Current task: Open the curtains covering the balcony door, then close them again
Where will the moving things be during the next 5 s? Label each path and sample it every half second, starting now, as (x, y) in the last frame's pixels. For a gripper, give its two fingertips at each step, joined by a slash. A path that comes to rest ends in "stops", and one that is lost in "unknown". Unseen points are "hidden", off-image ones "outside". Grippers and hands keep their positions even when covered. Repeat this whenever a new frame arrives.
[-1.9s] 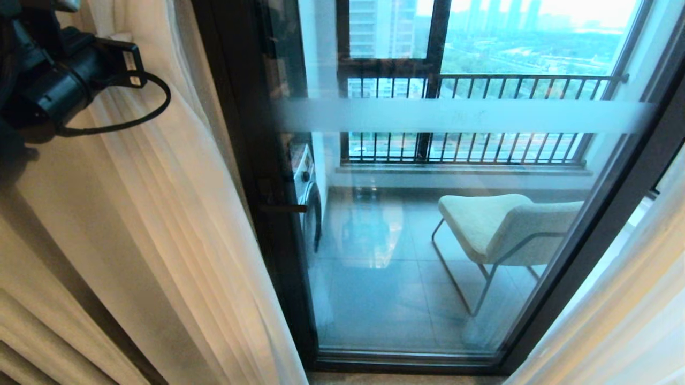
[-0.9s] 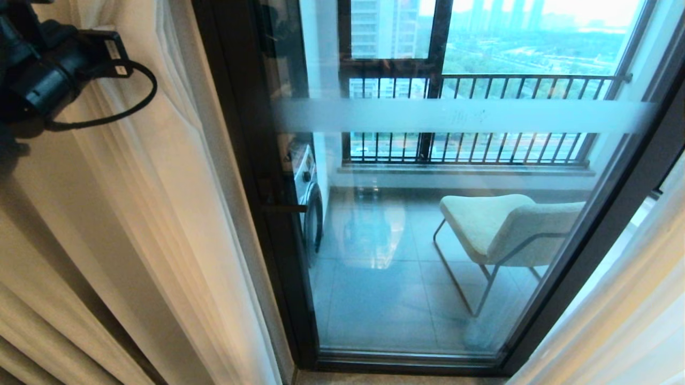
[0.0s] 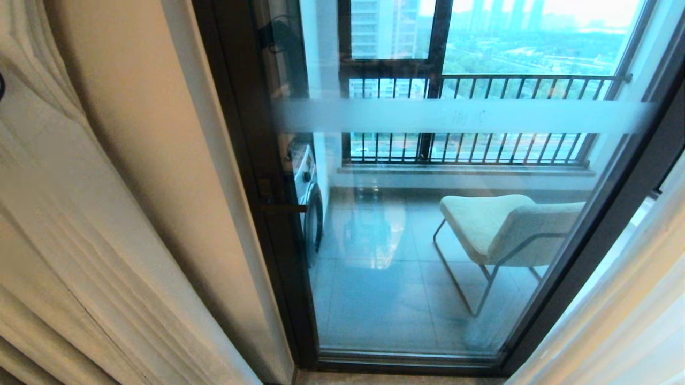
white sheer curtain: (91, 229) (61, 261) (52, 277) (56, 271) (60, 265) (69, 243) (74, 230) (77, 225) (77, 220) (79, 216) (89, 208)

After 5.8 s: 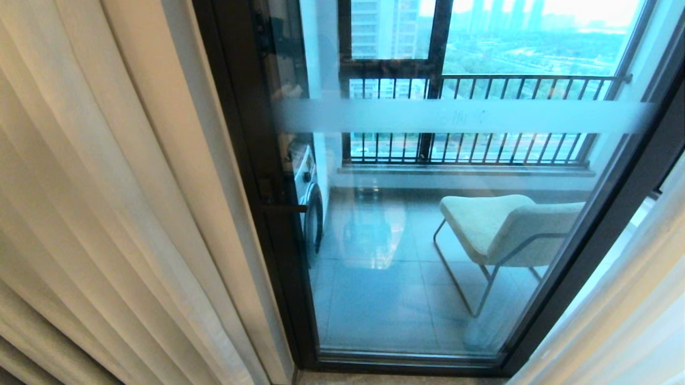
white sheer curtain: (104, 196) (98, 197) (98, 196) (97, 197) (98, 197) (98, 197) (98, 197) (98, 197) (98, 197) (99, 197) (90, 206)
left gripper: outside outside (67, 241)/(63, 234) (83, 332)/(79, 325) (77, 375)/(72, 368) outside outside outside outside outside outside

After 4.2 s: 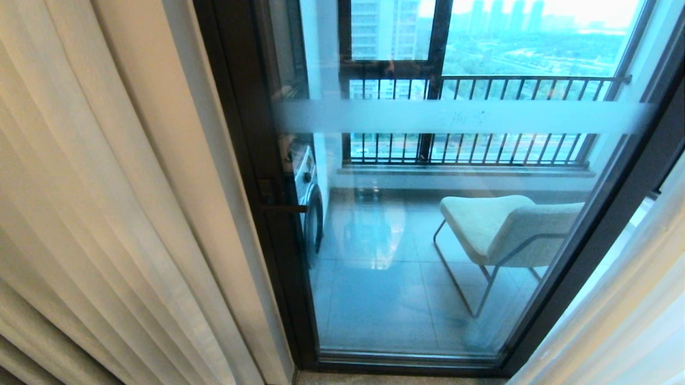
white sheer curtain: (98, 197) (99, 197) (84, 213) (73, 239) (64, 267) (56, 289) (50, 299) (44, 305) (39, 312) stops
white sheer curtain: (626, 313) (627, 314) (616, 292) (603, 262) (590, 231) (573, 210) (549, 201) (524, 194) (513, 192) stops

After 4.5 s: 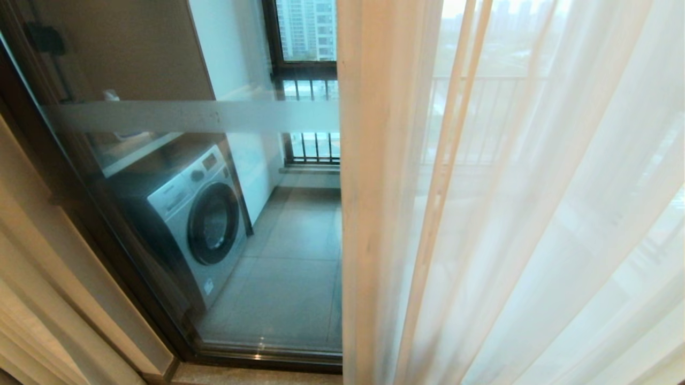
right gripper: outside outside outside outside outside (445, 68)/(451, 60) (378, 124)/(391, 104) (359, 164)/(382, 132) (343, 156)/(372, 131) (327, 144)/(362, 129) (319, 131)/(357, 122)

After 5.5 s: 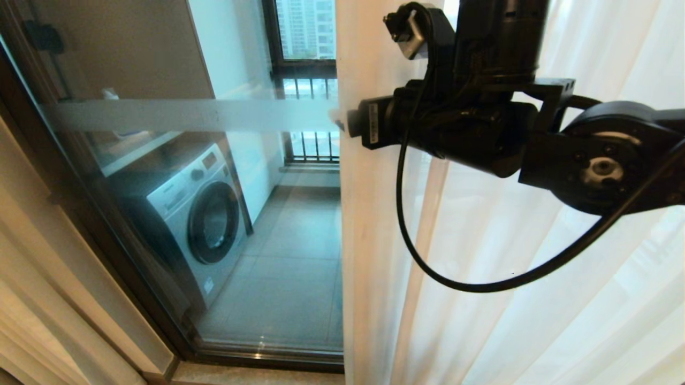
white sheer curtain: (513, 192) (513, 192) (510, 192) (513, 192) (516, 194) (520, 195) (526, 197) (537, 200) (558, 207) (577, 212) (577, 206)
right gripper: (329, 114)/(366, 108) (328, 108)/(365, 104) (317, 103)/(356, 103) (327, 97)/(363, 98) (344, 82)/(366, 84) (362, 60)/(370, 63) (385, 26)/(391, 29) (429, 3)/(435, 5) (514, 9)/(520, 8) (597, 17)/(602, 14) (636, 46)/(640, 41)

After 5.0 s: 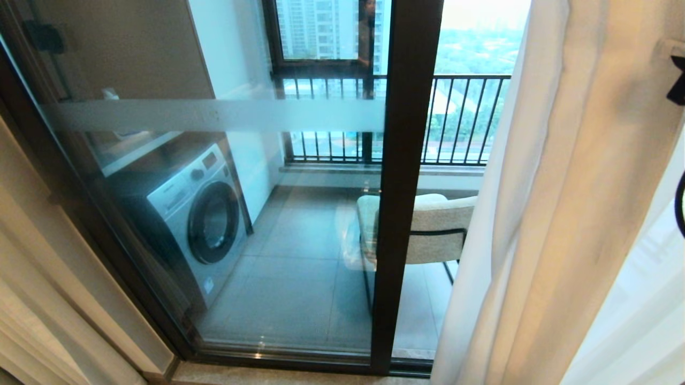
white sheer curtain: (39, 312) (39, 312) (39, 312) (39, 312) (38, 313) (37, 316) (35, 322) (31, 331) (28, 340) (22, 352) (19, 359)
white sheer curtain: (577, 206) (575, 205) (572, 204) (570, 203) (568, 203) (565, 203) (558, 202) (547, 199) (539, 197) (533, 194) (530, 192)
right gripper: (636, 46)/(640, 41) (647, 48)/(652, 43) (659, 50)/(663, 45) (655, 51)/(660, 46) (644, 53)/(648, 47) (637, 57)/(641, 52) stops

